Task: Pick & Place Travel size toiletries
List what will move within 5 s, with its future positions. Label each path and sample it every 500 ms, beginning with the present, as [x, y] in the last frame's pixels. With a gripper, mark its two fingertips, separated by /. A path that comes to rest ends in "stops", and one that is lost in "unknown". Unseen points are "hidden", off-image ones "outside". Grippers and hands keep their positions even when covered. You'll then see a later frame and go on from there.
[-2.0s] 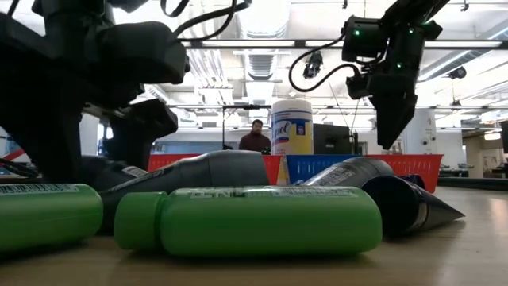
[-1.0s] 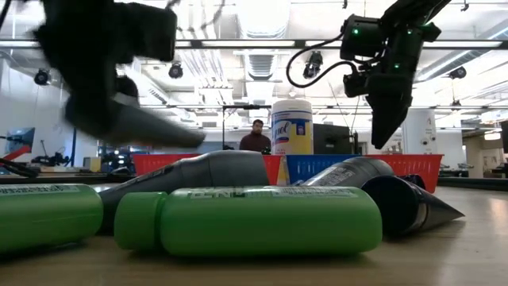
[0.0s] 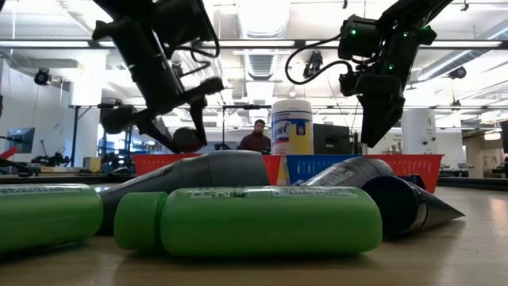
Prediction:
robot's left gripper: [182, 154]/[204, 145] [184, 147]/[210, 135] [181, 106]/[170, 78] [228, 124]/[200, 101] [231, 129]/[206, 104] [237, 141]/[207, 117] [225, 159]/[192, 142] [181, 160]/[150, 142] [112, 153]/[86, 138] [104, 154]/[88, 139] [101, 149]/[88, 130]
robot's right gripper: [362, 142]/[369, 147] [363, 142]/[369, 148] [364, 143]/[369, 148] [373, 145]/[376, 149] [376, 138]/[376, 143] [383, 146]/[384, 149] [385, 148]/[386, 152] [381, 120]/[371, 131] [416, 74]/[371, 98] [419, 98]/[345, 119] [393, 158]/[322, 160]

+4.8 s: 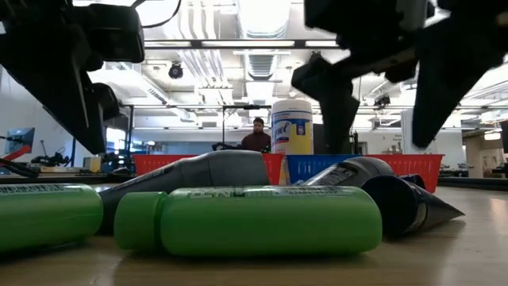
gray bottle: [346, 182] [347, 179] [347, 176] [348, 172] [328, 66] [308, 37] [295, 37] [291, 44] [290, 42] [288, 41] [284, 43]
robot's left gripper: [96, 151]/[81, 133] [102, 148]/[90, 129] [109, 150]/[99, 132] [111, 148]/[100, 130] [178, 44]/[151, 22] [253, 2]/[245, 13] [241, 12]/[234, 25] [252, 30]/[247, 39] [276, 51]/[275, 60] [285, 45]/[286, 55] [289, 47]/[289, 55]
robot's right gripper: [415, 143]/[334, 151] [404, 201]/[336, 193] [392, 205]/[340, 198] [393, 181]/[350, 180] [370, 44]/[351, 80] outside/[323, 36] [317, 24]/[314, 57] [311, 26]/[309, 59] [308, 23]/[306, 57] stops

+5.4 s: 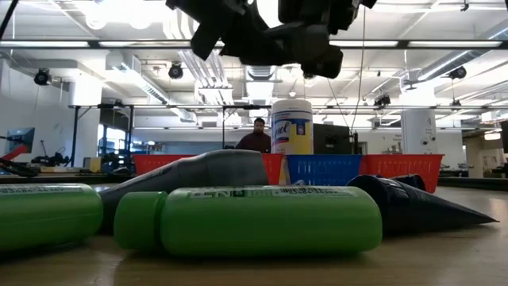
gray bottle: [281, 45] [236, 68] [204, 95] [191, 125] [184, 142] [186, 144] [189, 147] [192, 148] [195, 153] stops
robot's left gripper: [281, 53]/[281, 61] [233, 80]/[235, 86] [192, 108]/[205, 107] [189, 140]/[203, 133] [187, 152]/[200, 146] [185, 155]/[202, 148] [188, 154]/[207, 146] [186, 150]/[205, 142] [187, 132]/[211, 123] [167, 85]/[139, 55] [195, 154]/[164, 147]
robot's right gripper: [305, 13]/[302, 58] [310, 9]/[311, 51] [317, 5]/[332, 34] [321, 17]/[336, 43] [320, 21]/[335, 45] [321, 24]/[335, 47] [320, 25]/[335, 47] [320, 25]/[335, 47] [321, 25]/[335, 47] [330, 31]/[343, 53] [339, 30]/[352, 55]

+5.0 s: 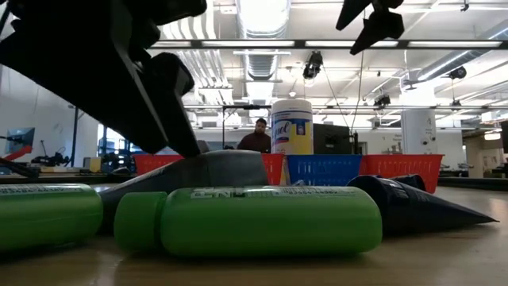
gray bottle: [186, 188] [184, 188] [181, 182] [168, 87] [160, 121] [164, 145] [176, 153] stops
dark navy tube: [393, 191] [393, 191] [393, 191] [393, 191] [393, 191] [393, 191] [393, 191] [393, 191] [386, 187] [355, 153] [326, 110]
green bottle: [36, 218] [34, 220] [44, 240] [50, 233] stops
green bottle: [250, 222] [250, 222] [250, 222] [267, 226] [283, 231] stops
robot's left gripper: [195, 154]/[164, 147] [191, 209]/[154, 225] [196, 202]/[184, 206] [161, 91]/[181, 76] [165, 143]/[183, 135] [167, 158]/[189, 148] [177, 131]/[201, 114] [181, 89]/[200, 64] [179, 81]/[196, 53] [174, 75]/[188, 44] [165, 68]/[177, 32]
robot's right gripper: [339, 30]/[352, 55] [344, 22]/[357, 50] [343, 24]/[357, 51] [342, 30]/[356, 53] [346, 45]/[361, 65] [340, 40]/[355, 62] [394, 88]/[405, 112] [405, 164]/[420, 170] [400, 207]/[411, 204] [375, 133]/[383, 140] [314, 131]/[330, 139]

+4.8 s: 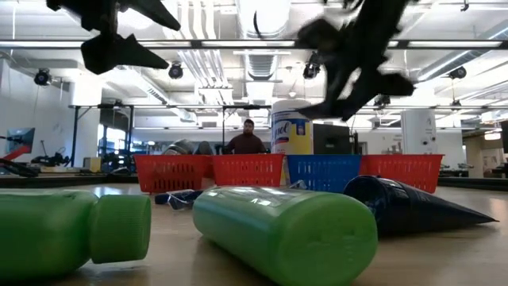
dark navy tube: [411, 207] [411, 207] [412, 208] [412, 209] [384, 135] [339, 113] hidden hidden hidden hidden hidden
green bottle: [51, 233] [51, 233] [51, 233] [51, 233] [51, 233] [51, 233] [51, 233] [51, 233] [54, 233] [62, 228] [171, 125]
green bottle: [284, 233] [284, 233] [284, 233] [284, 233] [284, 233] [284, 233] [284, 233] [284, 233] [284, 233] [284, 233] [249, 230]
robot's left gripper: [167, 65]/[179, 31] [165, 73]/[179, 40] [165, 77]/[179, 45] [165, 79]/[179, 46] [164, 79]/[178, 45] [164, 79]/[178, 47] [160, 83]/[174, 51] [117, 127]/[66, 50] [4, 226]/outside [54, 254]/outside [180, 151]/[177, 144]
robot's right gripper: [326, 114]/[339, 121] [313, 108]/[334, 123] [452, 85]/[382, 109] [466, 214]/[367, 207] [372, 133]/[352, 137] [309, 116]/[318, 123] [292, 116]/[308, 129] [326, 96]/[331, 112] [356, 107]/[358, 118] [383, 105]/[375, 115] [392, 55]/[388, 87]

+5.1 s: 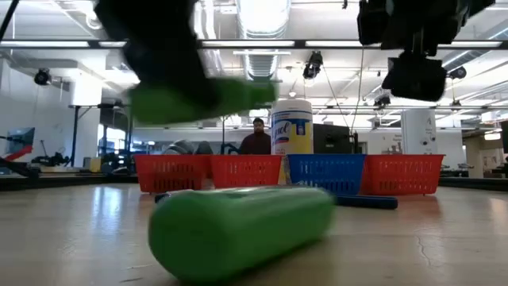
green bottle: [198, 100] [276, 58] [294, 50] [298, 50] [313, 62] [345, 92] [378, 122] hidden hidden hidden hidden
green bottle: [240, 230] [272, 236] [282, 234] [286, 230] [290, 228] [292, 230] [294, 231] [294, 232] [295, 196] [295, 136] [295, 76]
robot's left gripper: [218, 111]/[220, 101] [285, 61]/[291, 57] [302, 54]/[308, 49] [302, 54]/[308, 49] [298, 59]/[304, 55] [272, 66]/[287, 51] [230, 64]/[248, 47] [235, 64]/[203, 39] [301, 149]/[221, 167] [274, 227]/[217, 239] [291, 86]/[289, 81]
robot's right gripper: [385, 47]/[387, 84] [334, 4]/[347, 62] [311, 17]/[328, 70] [290, 24]/[304, 65] [296, 43]/[304, 62] [331, 71]/[337, 83] [384, 107]/[391, 110] [375, 134]/[393, 132] [368, 105]/[387, 109] [372, 100]/[389, 106] [389, 49]/[411, 81]

